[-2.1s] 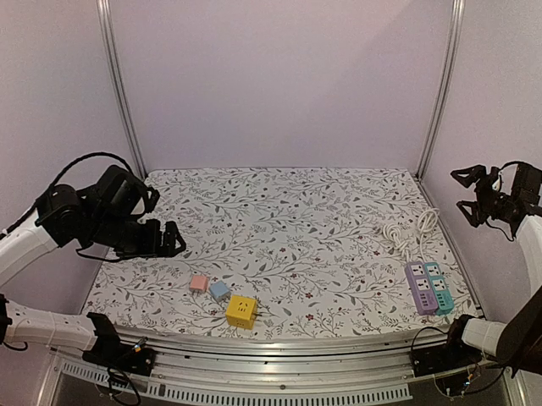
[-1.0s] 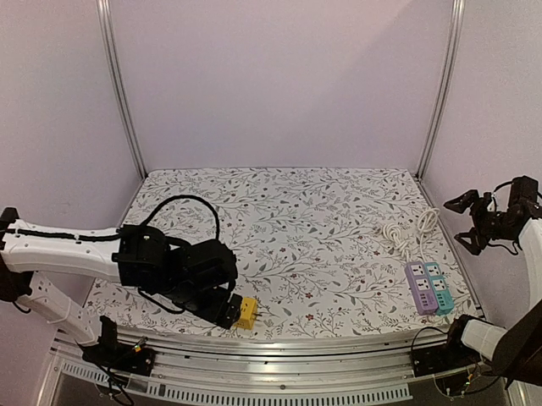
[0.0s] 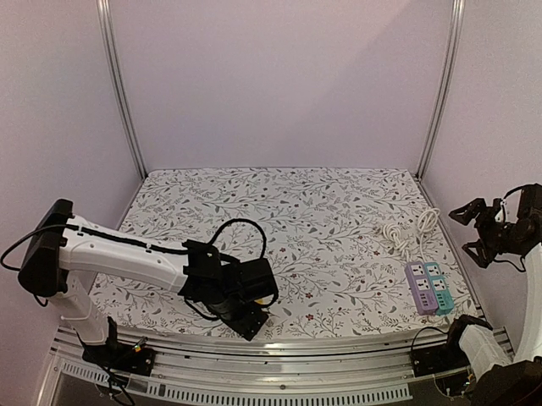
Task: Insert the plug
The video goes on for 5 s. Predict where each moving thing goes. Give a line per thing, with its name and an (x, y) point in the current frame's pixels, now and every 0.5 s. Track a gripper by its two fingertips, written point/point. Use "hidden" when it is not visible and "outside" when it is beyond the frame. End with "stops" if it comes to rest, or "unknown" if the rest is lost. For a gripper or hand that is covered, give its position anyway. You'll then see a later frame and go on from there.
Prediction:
yellow cube socket adapter: (241, 311) hidden (242, 311) (246, 307) (252, 297) (252, 282) (251, 271) (250, 267) (248, 265) (244, 262) (242, 256)
purple power strip: (421, 288) (421, 288) (421, 288) (421, 288) (421, 288) (421, 288) (420, 288) (406, 281) (364, 270) (327, 271) (321, 269)
robot's left gripper: (233, 312)/(258, 330) (227, 303)/(256, 319) (235, 304)/(263, 316) (237, 304)/(259, 313) (236, 290)/(258, 301) (229, 277)/(251, 289) (229, 266)/(252, 277) (226, 263)/(250, 274) (224, 263)/(248, 274) (219, 260)/(243, 270) (217, 255)/(240, 266)
robot's right gripper: (451, 214)/(463, 246) (451, 214)/(463, 246) (450, 214)/(462, 246) (449, 215)/(462, 247) (432, 233)/(450, 260) (406, 239)/(431, 256) (394, 238)/(418, 245) (387, 244)/(395, 245) (328, 228)/(335, 231) (309, 220)/(316, 225) (304, 212)/(324, 229)

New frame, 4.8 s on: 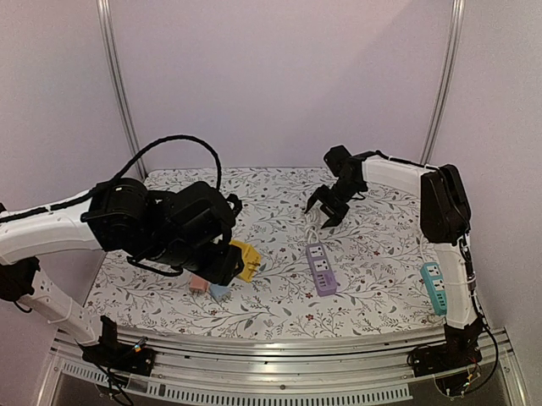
yellow cube socket adapter: (242, 260) (243, 244) (244, 217) (260, 211) (261, 210) (259, 209) (270, 202) (277, 204) (272, 217) (271, 210) (268, 215)
robot's left gripper: (217, 257)/(241, 268) (215, 238)/(237, 252) (220, 211)/(239, 232) (240, 200)/(257, 226) (240, 200)/(257, 226) (239, 202)/(254, 224) (210, 183)/(240, 226) (194, 189)/(228, 207) (217, 204)/(252, 216) (229, 204)/(265, 213) (242, 203)/(278, 211)
robot's right gripper: (306, 213)/(322, 227) (303, 183)/(327, 203) (282, 169)/(299, 193) (252, 185)/(273, 209) (254, 202)/(275, 218) (252, 212)/(270, 223) (259, 209)/(279, 217) (276, 206)/(296, 204) (271, 231)/(289, 215) (268, 228)/(284, 207) (265, 234)/(281, 213)

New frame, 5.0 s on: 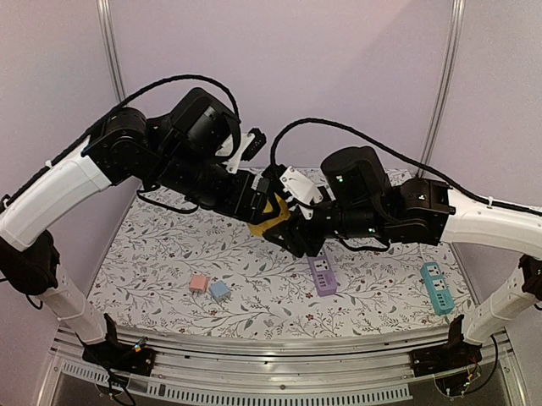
yellow cube socket adapter: (268, 215) (268, 213) (263, 209) (253, 202) (264, 209) (295, 192) (318, 186) (339, 188) (339, 205) (329, 221) (321, 232)
robot's left gripper: (242, 203)/(278, 211) (246, 205)/(275, 212) (245, 202)/(269, 207) (232, 197)/(256, 200) (246, 205)/(264, 206) (282, 187)/(295, 187) (305, 180)/(319, 189) (327, 182)/(340, 193) (331, 193)/(338, 208) (322, 212)/(327, 227) (314, 223)/(319, 237)
robot's right gripper: (265, 234)/(281, 213) (265, 232)/(281, 212) (258, 227)/(275, 207) (256, 228)/(288, 200) (292, 211)/(330, 196) (348, 200)/(382, 202) (368, 199)/(395, 206) (369, 221)/(395, 225) (378, 218)/(405, 225) (386, 222)/(414, 229) (386, 222)/(414, 230)

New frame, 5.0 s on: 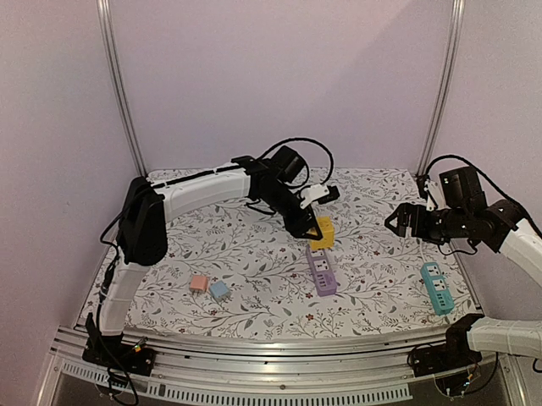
yellow cube socket adapter: (320, 233) (319, 236) (318, 239) (318, 240) (318, 240) (319, 241) (320, 242) (316, 242) (289, 236) (277, 234) (272, 234)
purple power strip: (321, 269) (321, 269) (321, 269) (322, 269) (322, 269) (322, 269) (322, 269) (318, 268) (294, 262) (283, 259) (280, 259)
robot's left gripper: (314, 222)/(319, 237) (313, 225)/(318, 239) (311, 229)/(316, 243) (313, 229)/(318, 243) (313, 230)/(318, 244) (314, 232)/(318, 247) (313, 234)/(318, 249) (311, 234)/(316, 250) (282, 229)/(288, 245) (265, 229)/(274, 243) (248, 228)/(266, 249)
robot's right gripper: (386, 222)/(414, 230) (388, 222)/(415, 230) (388, 222)/(415, 230) (387, 223)/(414, 231) (387, 224)/(414, 232) (387, 224)/(414, 232) (386, 225)/(414, 233) (385, 226)/(412, 234) (381, 228)/(408, 235) (378, 228)/(404, 235) (377, 229)/(404, 235)

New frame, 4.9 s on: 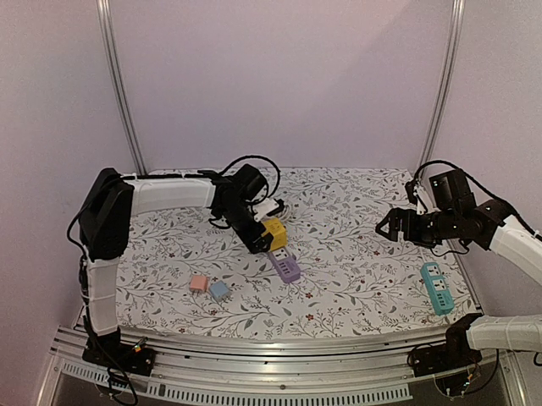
robot's left gripper: (249, 228)/(266, 249) (239, 199)/(262, 220) (210, 184)/(243, 191) (172, 225)/(205, 218) (177, 276)/(211, 282) (180, 291)/(206, 301) (182, 285)/(204, 292) (187, 288)/(204, 293) (178, 287)/(198, 290) (182, 284)/(202, 287) (189, 285)/(203, 289)
robot's right gripper: (377, 229)/(404, 235) (375, 228)/(401, 233) (372, 233)/(399, 241) (376, 243)/(405, 254) (360, 237)/(388, 248) (361, 241)/(389, 251) (361, 241)/(388, 251) (360, 242)/(388, 251) (357, 239)/(385, 249) (355, 237)/(383, 248) (359, 243)/(387, 253)

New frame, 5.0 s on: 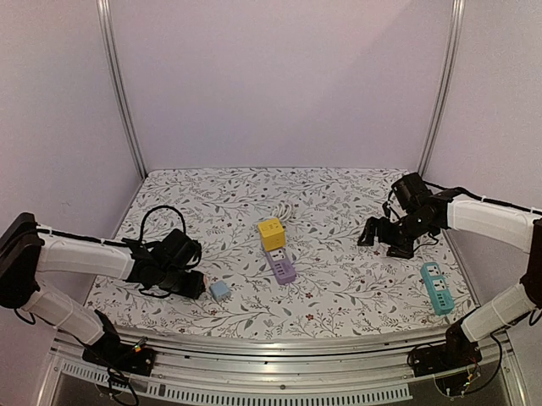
pink plug: (199, 283) hidden hidden (201, 279) (206, 256) (247, 232) (298, 230) (319, 236) (332, 235) stops
robot's left gripper: (189, 285)/(203, 289) (188, 287)/(205, 292) (189, 288)/(204, 293) (190, 287)/(204, 291) (194, 264)/(208, 268) (235, 238)/(248, 246) (290, 230)/(300, 242) (312, 237)/(319, 250) (326, 234)/(331, 248) stops
robot's right gripper: (359, 243)/(387, 253) (359, 244)/(387, 253) (359, 244)/(387, 253) (359, 244)/(387, 253) (359, 243)/(387, 252) (348, 213)/(372, 226) (341, 206)/(360, 222) (338, 207)/(349, 225) (333, 222)/(342, 237) (333, 226)/(343, 238) (334, 227)/(343, 238)

